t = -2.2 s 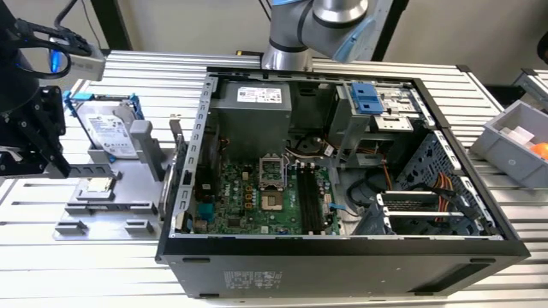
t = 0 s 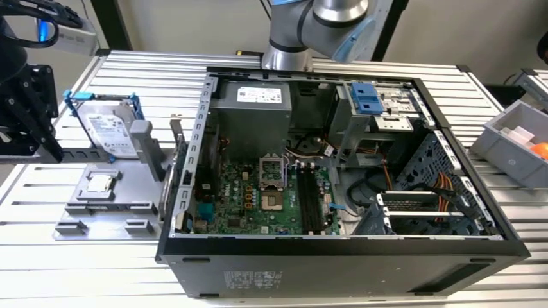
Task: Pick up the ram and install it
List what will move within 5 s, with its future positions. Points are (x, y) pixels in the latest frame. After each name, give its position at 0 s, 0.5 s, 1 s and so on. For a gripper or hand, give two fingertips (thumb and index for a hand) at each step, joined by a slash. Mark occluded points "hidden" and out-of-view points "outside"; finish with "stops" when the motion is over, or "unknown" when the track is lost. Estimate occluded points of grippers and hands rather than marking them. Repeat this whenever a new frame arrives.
RAM stick: (50, 156) (50, 149) (50, 143) (50, 136) (50, 132) (50, 126) stops
gripper: (53, 159)/(53, 159) (53, 153)/(53, 153) (54, 147)/(54, 147) (55, 141)/(55, 141) (56, 135)/(56, 135) (56, 129)/(56, 129) stops

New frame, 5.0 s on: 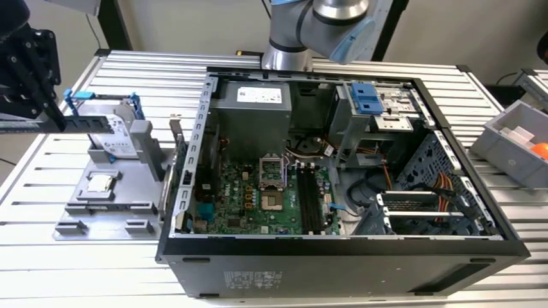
RAM stick: (51, 125) (56, 125) (60, 125) (64, 125) (68, 125) (74, 125) (79, 125) (84, 125) (90, 125) (96, 125) (106, 125)
gripper: (56, 128)/(56, 128) (59, 128)/(59, 128) (64, 128)/(64, 128) (68, 128)/(68, 128) (73, 128)/(73, 128) (78, 128)/(78, 128) (83, 128)/(83, 128) (89, 128)/(89, 128) (94, 128)/(94, 128) (100, 128)/(100, 128) (106, 129)/(106, 129)

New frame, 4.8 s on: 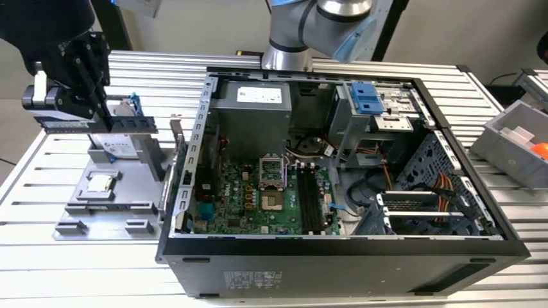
RAM stick: (99, 125) (115, 125) (127, 126) (135, 126) (143, 126) (150, 126) (157, 126) (165, 126) (173, 126) (181, 126) (188, 126)
gripper: (104, 128)/(104, 128) (124, 129)/(124, 129) (133, 129)/(133, 129) (141, 129)/(141, 129) (149, 129)/(149, 129) (157, 129)/(157, 129) (165, 129)/(165, 129) (172, 129)/(172, 129) (180, 129)/(180, 129) (187, 130)/(187, 130) (194, 130)/(194, 130)

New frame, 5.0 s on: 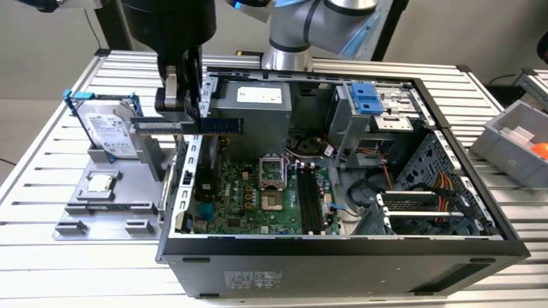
RAM stick: (188, 126) (195, 126) (202, 126) (209, 126) (216, 126) (222, 127) (228, 127) (235, 127) (241, 127) (248, 127) (256, 127)
gripper: (194, 130)/(194, 130) (201, 130)/(201, 130) (207, 130)/(207, 130) (214, 130)/(214, 130) (221, 130)/(221, 130) (227, 130)/(227, 130) (234, 130)/(234, 130) (241, 130)/(241, 130) (247, 130)/(247, 130) (254, 130)/(254, 130) (261, 130)/(261, 130)

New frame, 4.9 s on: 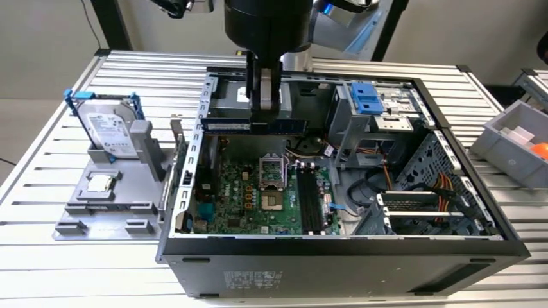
RAM stick: (254, 127) (261, 127) (267, 127) (274, 127) (281, 127) (288, 127) (293, 127) (298, 127) (305, 127) (310, 127) (314, 127)
gripper: (260, 130)/(260, 130) (266, 130)/(266, 130) (272, 131)/(272, 131) (278, 131)/(278, 131) (284, 131)/(284, 131) (291, 131)/(291, 131) (296, 131)/(296, 131) (302, 131)/(302, 131) (307, 131)/(307, 131) (312, 131)/(312, 131) (317, 131)/(317, 131)

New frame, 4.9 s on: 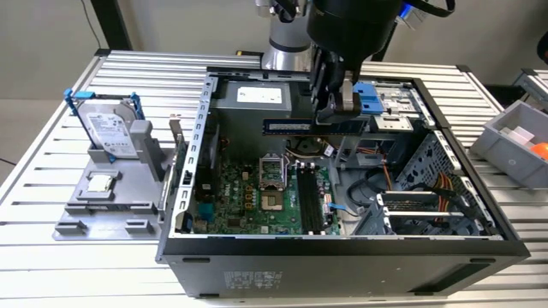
RAM stick: (313, 127) (318, 127) (323, 127) (326, 127) (330, 127) (334, 127) (338, 127) (342, 127) (347, 127) (350, 127) (353, 127)
human hand: outside outside outside (539, 61)/(530, 58) (533, 63)/(525, 61) (528, 66)/(520, 63) (523, 68)/(515, 65) (523, 69)/(515, 67) (522, 68)/(514, 66) outside outside
gripper: (316, 131)/(316, 131) (321, 131)/(321, 131) (325, 131)/(325, 131) (329, 131)/(329, 131) (333, 130)/(333, 130) (337, 130)/(337, 130) (341, 130)/(341, 130) (344, 130)/(344, 130) (348, 130)/(348, 130) (351, 131)/(351, 131) (354, 130)/(354, 130)

